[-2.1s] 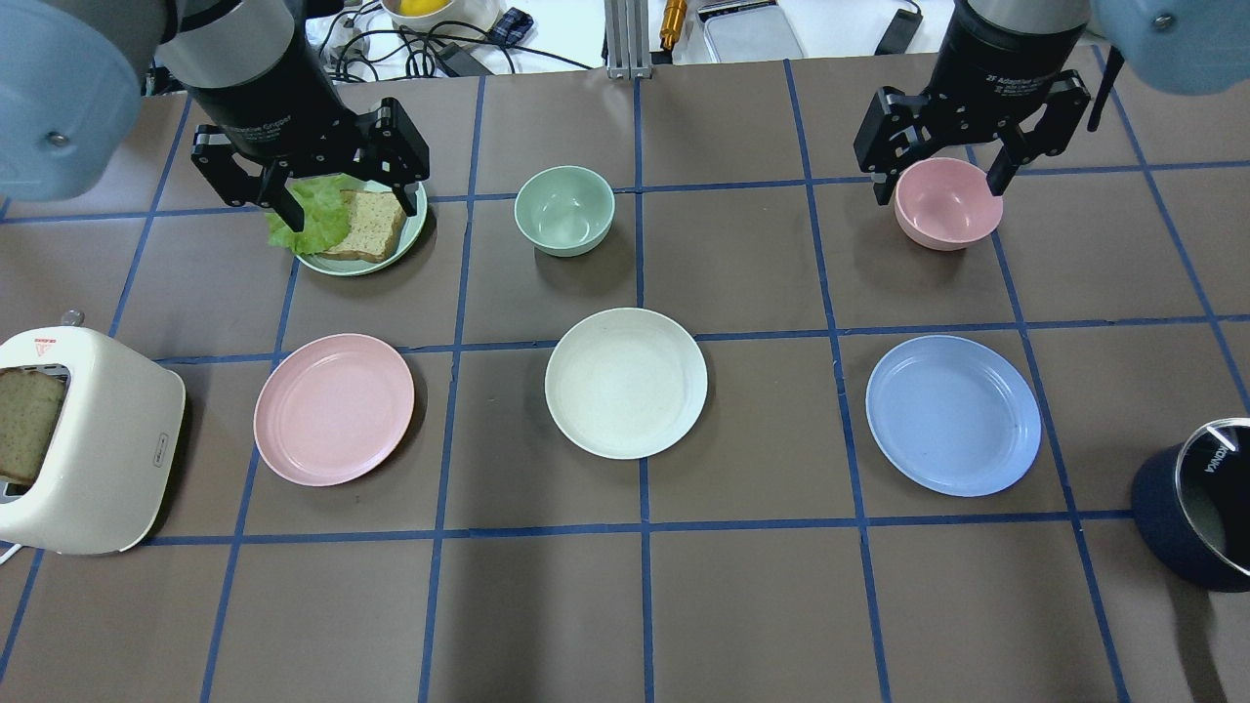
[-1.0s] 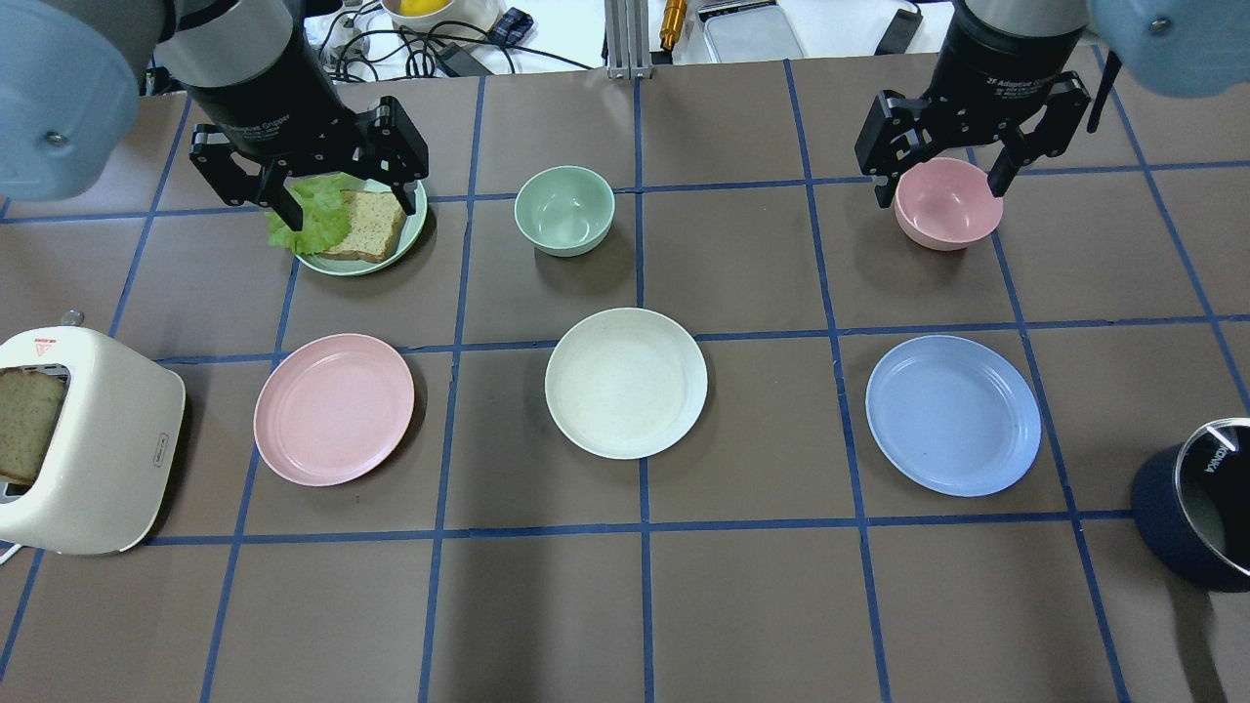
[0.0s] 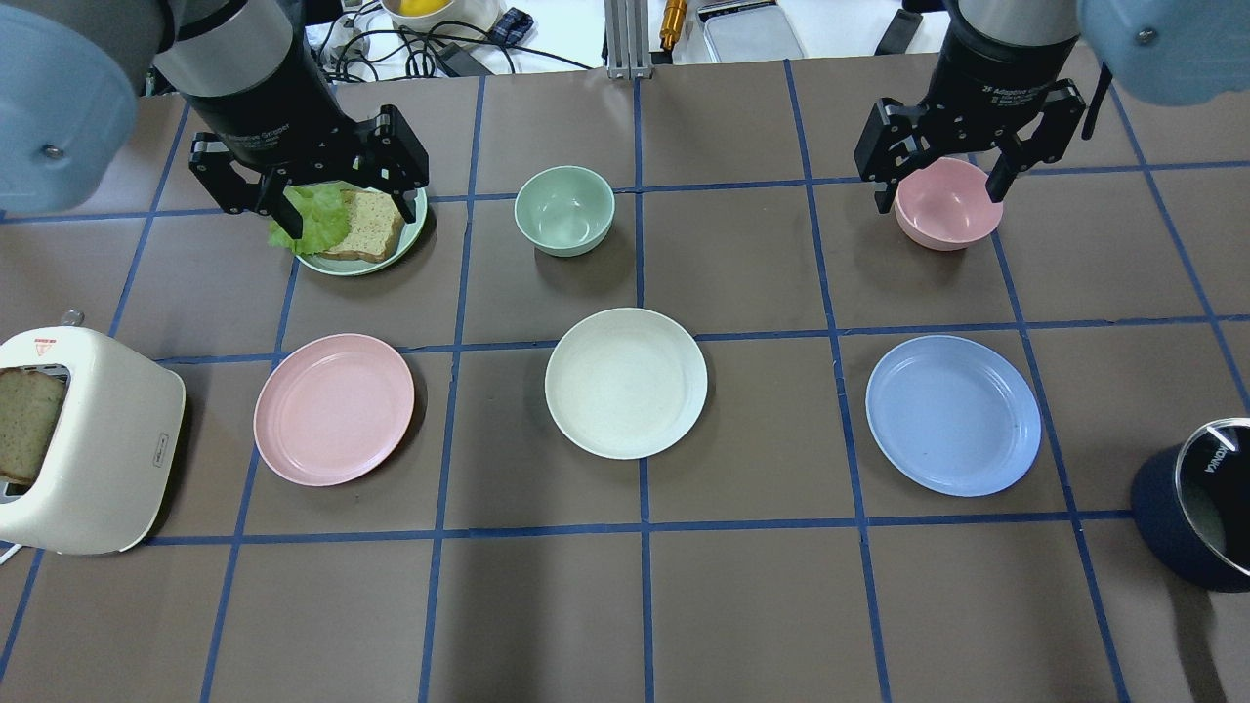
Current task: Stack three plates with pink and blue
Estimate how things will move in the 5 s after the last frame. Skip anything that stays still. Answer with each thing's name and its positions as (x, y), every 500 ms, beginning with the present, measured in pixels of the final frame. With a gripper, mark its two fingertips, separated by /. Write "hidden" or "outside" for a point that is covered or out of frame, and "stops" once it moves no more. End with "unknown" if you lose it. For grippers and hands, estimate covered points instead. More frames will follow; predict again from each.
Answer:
pink plate: (334, 408) (334, 408) (334, 408) (334, 408) (334, 408) (334, 408) (334, 408) (334, 408) (343, 406) (389, 382) (485, 349)
robot's left gripper: (304, 230)/(408, 215) (305, 231)/(409, 216) (304, 232)/(408, 217) (305, 254)/(407, 239) (330, 338)/(419, 324) (354, 397)/(431, 389) (367, 401)/(439, 396) (397, 407)/(423, 405) (416, 404)/(419, 404) (466, 369)/(469, 370) (567, 327)/(570, 326)
robot's right gripper: (885, 206)/(987, 196) (890, 202)/(992, 193) (894, 201)/(997, 192) (947, 204)/(1048, 198) (1017, 242)/(1111, 234) (1015, 311)/(1097, 297) (1020, 350)/(1095, 335) (1033, 369)/(1105, 355) (1025, 393)/(1088, 387) (1015, 412)/(1060, 409) (1014, 415)/(1039, 414)

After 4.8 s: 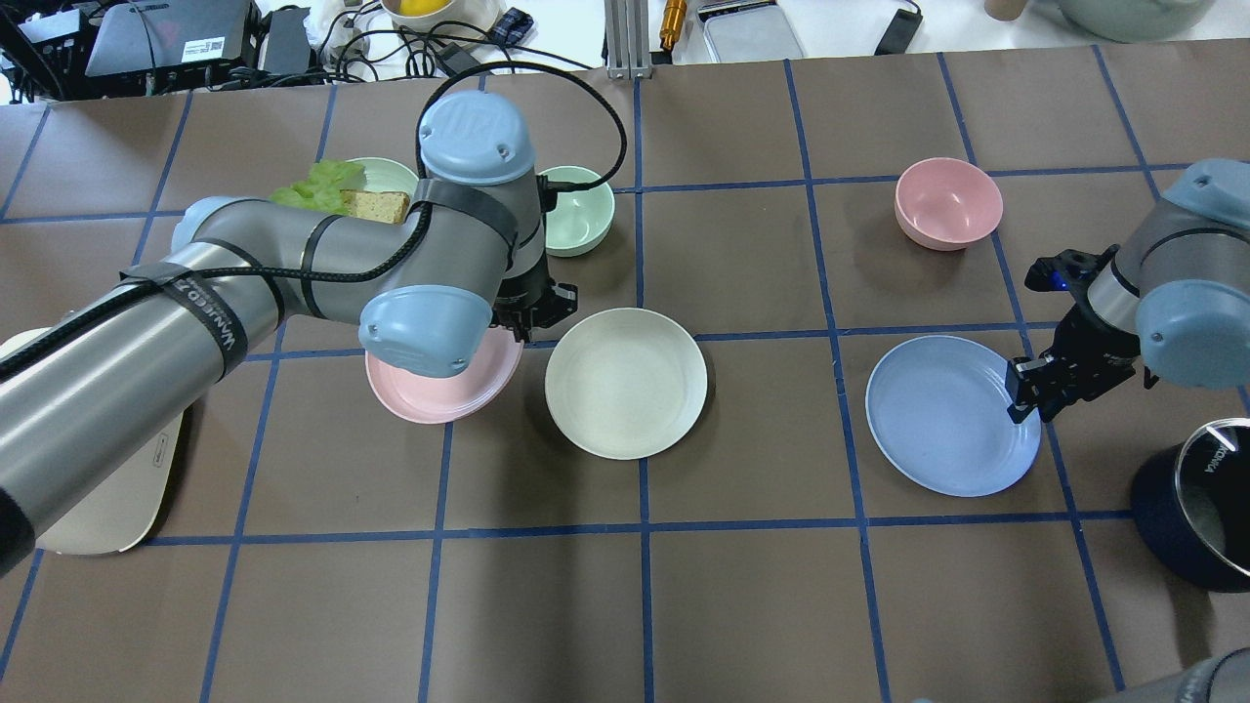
pink plate: (443, 348) (571, 351) (620, 372) (628, 380) stops
blue plate: (953, 414) (946, 416) (952, 410) (956, 390) (944, 360) (885, 334) (817, 317) (752, 304) (702, 308) (663, 325) (635, 339)
robot's left gripper: (524, 334)/(527, 334) (647, 324)/(651, 324) (699, 346)/(702, 346) (672, 340)/(704, 338) (534, 252)/(617, 244) (398, 201)/(494, 183) (322, 218)/(420, 195) (302, 225)/(401, 204) stops
robot's right gripper: (1012, 415)/(1042, 414) (1021, 414)/(1030, 413) (1027, 406)/(1030, 406) (1037, 384)/(1040, 384) (1032, 361)/(1034, 361) (974, 342)/(977, 342) (905, 327)/(908, 328) (838, 315)/(841, 316) (781, 328)/(784, 329) (746, 344)/(748, 345) (709, 362)/(711, 363)

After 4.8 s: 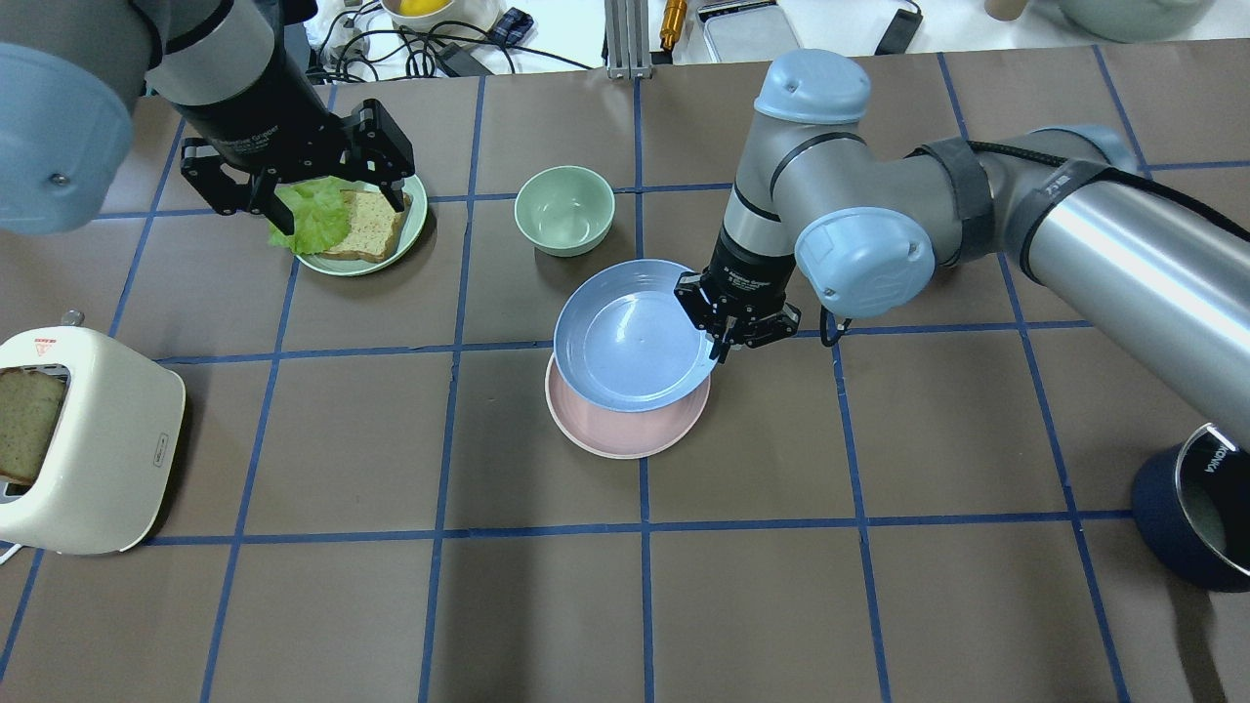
blue plate: (637, 336) (631, 345) (625, 354) (623, 355) (623, 354) (624, 353) (627, 359) (628, 366) stops
robot's right gripper: (718, 355)/(721, 356) (701, 373)/(704, 374) (697, 377)/(700, 378) (696, 379)/(698, 380) (696, 375)/(698, 376) (698, 375)/(701, 376) (702, 379)/(704, 380) (703, 386)/(706, 387) (689, 364)/(727, 379) (687, 318)/(737, 338) (735, 262)/(791, 273)

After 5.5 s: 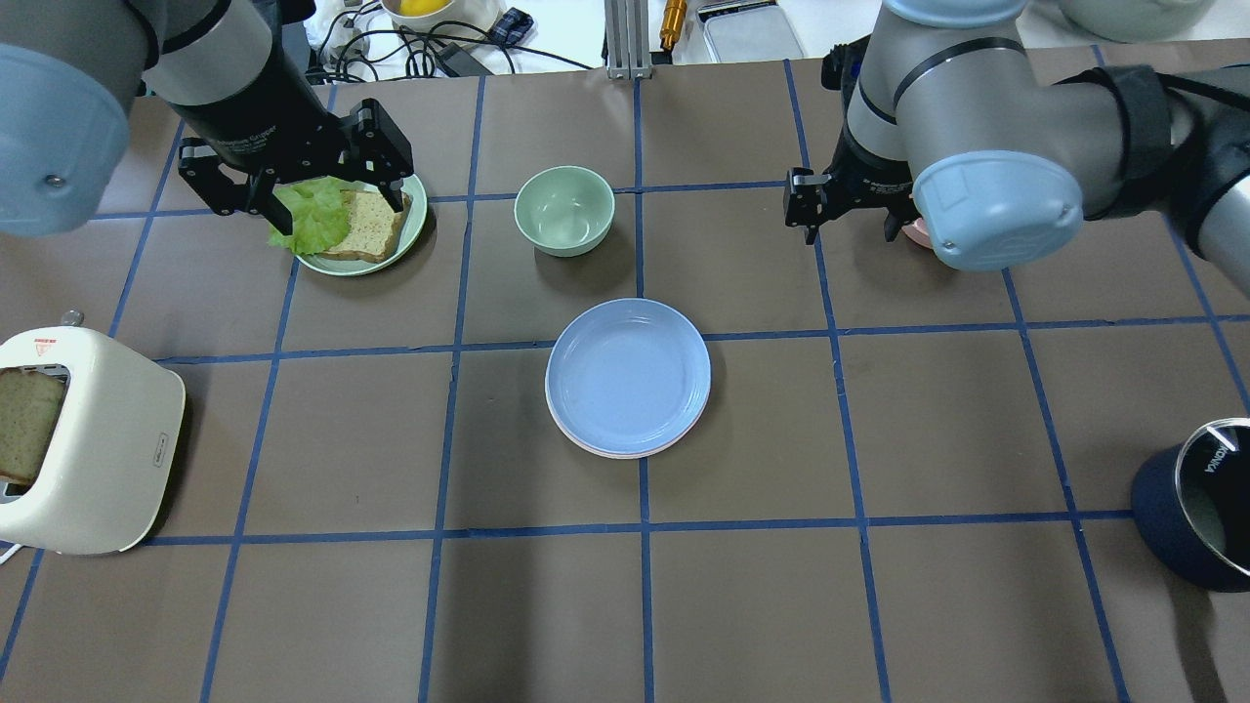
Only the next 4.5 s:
robot's right gripper: (812, 235)/(884, 233) (839, 227)/(929, 223) (832, 232)/(933, 231) stops

